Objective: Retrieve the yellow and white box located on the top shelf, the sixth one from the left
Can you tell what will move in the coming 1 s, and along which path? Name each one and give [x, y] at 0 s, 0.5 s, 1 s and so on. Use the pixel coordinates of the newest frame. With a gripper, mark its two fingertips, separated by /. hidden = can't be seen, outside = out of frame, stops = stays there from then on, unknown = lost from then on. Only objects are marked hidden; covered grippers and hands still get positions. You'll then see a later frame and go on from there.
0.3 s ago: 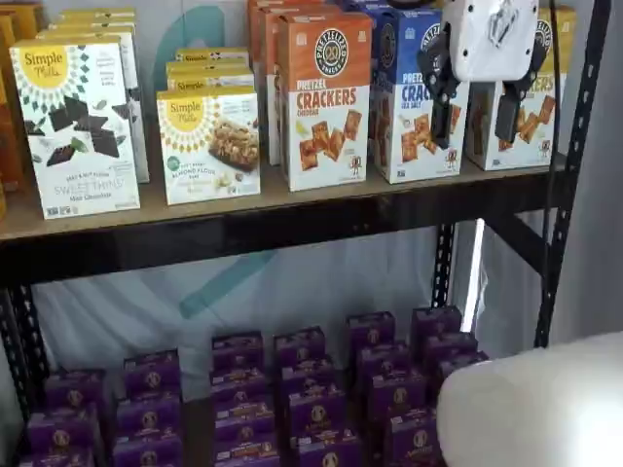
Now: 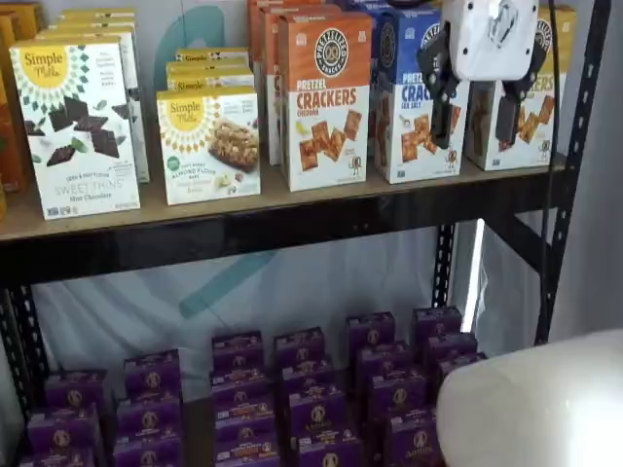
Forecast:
robot gripper: [442, 148]/[507, 143] [456, 147]/[515, 131] [463, 131]/[519, 120]

